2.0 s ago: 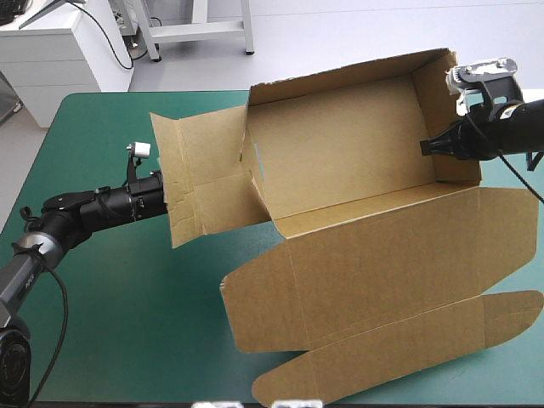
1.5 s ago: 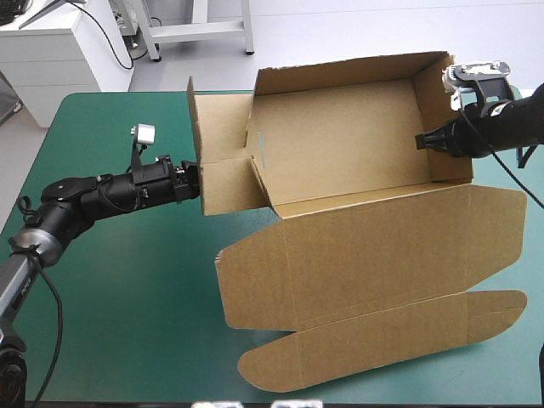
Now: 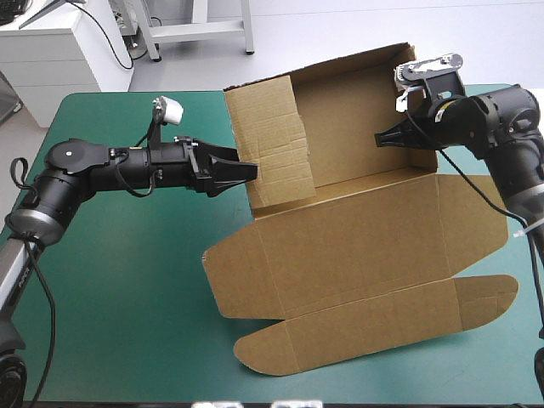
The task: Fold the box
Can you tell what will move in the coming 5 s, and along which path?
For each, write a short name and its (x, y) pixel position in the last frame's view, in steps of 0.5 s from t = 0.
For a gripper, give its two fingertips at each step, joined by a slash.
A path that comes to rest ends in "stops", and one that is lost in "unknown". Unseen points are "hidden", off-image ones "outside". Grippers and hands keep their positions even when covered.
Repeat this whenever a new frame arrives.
brown cardboard box: (354, 212) (317, 196) (320, 198) (329, 225) (316, 258) (307, 266) (304, 257) stops
left gripper: (257, 168)/(257, 175) (258, 139)/(238, 153) (235, 144)/(228, 148) (238, 163)/(231, 166) (235, 191)/(229, 194) (236, 191)/(229, 193) (245, 183)/(228, 182) (236, 170)/(213, 170) (213, 154)/(190, 159) (150, 225)/(126, 223) (134, 301)/(116, 290)
right gripper: (402, 142)/(409, 140) (382, 138)/(389, 136) (384, 140)/(390, 139) (386, 160)/(393, 158) (372, 193)/(378, 191) (361, 208)/(367, 206) (352, 207)/(376, 203) (356, 187)/(384, 179) (366, 159)/(387, 146) (365, 160)/(387, 147) (358, 178)/(387, 169)

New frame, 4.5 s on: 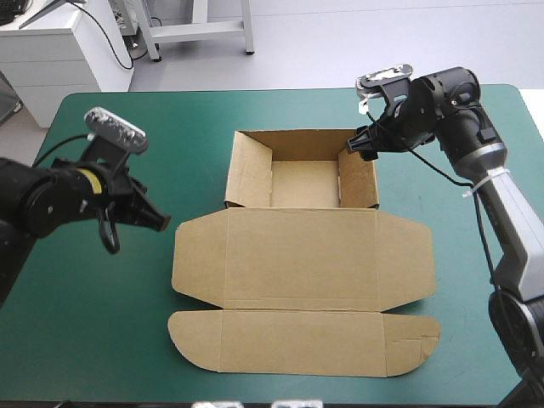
brown cardboard box: (304, 254) (304, 254) (317, 251) (349, 242) (459, 208) (469, 214) stops
left gripper: (150, 223)/(127, 221) (134, 299)/(116, 288) (124, 343)/(109, 326) (122, 343)/(106, 323) (122, 343)/(105, 322) (122, 343)/(105, 322) (124, 339)/(108, 316) (127, 335)/(112, 308) (130, 331)/(115, 302) (132, 328)/(117, 299) (141, 347)/(128, 319)
right gripper: (366, 159)/(387, 146) (358, 178)/(387, 169) (365, 181)/(391, 175) (391, 162)/(401, 159) outside outside outside outside (487, 127)/(510, 117) (425, 208)/(443, 190) (446, 326)/(456, 282)

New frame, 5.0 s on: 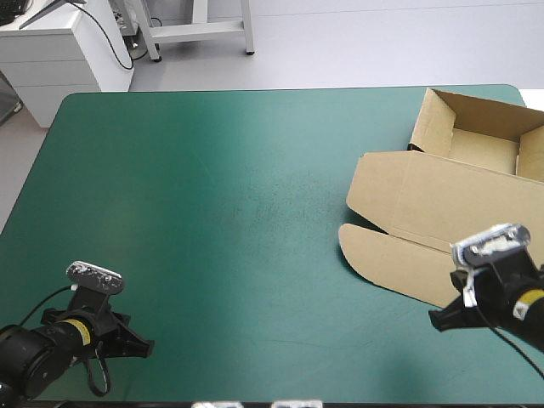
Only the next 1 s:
left gripper: (141, 346)/(128, 319) (139, 355)/(125, 318) (141, 362)/(128, 326)
right gripper: (445, 320)/(456, 277) (451, 386)/(463, 322) (440, 396)/(449, 337)

